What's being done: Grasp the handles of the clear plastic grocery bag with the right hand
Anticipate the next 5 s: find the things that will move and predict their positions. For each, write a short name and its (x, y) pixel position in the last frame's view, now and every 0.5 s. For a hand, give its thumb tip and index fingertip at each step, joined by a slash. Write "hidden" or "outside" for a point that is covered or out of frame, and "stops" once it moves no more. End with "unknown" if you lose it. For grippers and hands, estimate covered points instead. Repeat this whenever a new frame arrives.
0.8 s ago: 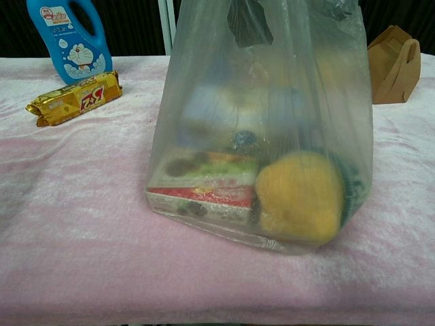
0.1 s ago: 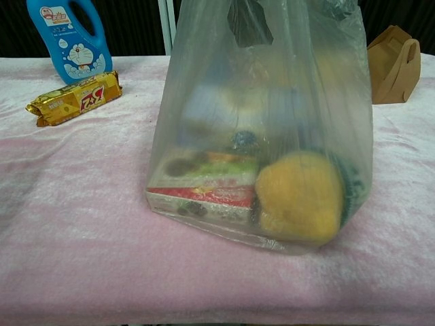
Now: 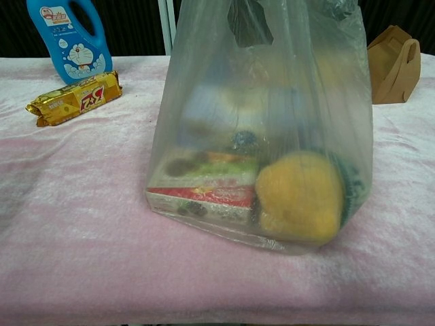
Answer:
clear plastic bag of groceries: (263, 126) (263, 126) (263, 126) (262, 126) (260, 126) (259, 126) (258, 126) (257, 125) (253, 123) (252, 121) (255, 120)
right robot hand: outside outside outside outside (289, 0)/(243, 0) (278, 0)/(229, 0) (264, 0)/(213, 0) (238, 0)/(187, 0) outside outside outside

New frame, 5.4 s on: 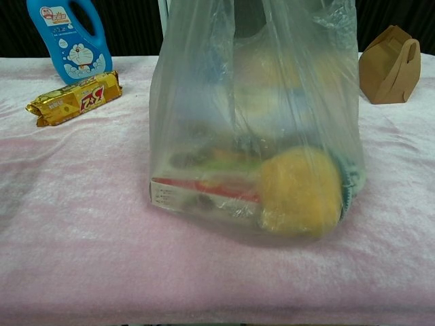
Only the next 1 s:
clear plastic bag of groceries: (258, 117) (256, 109) (202, 82)

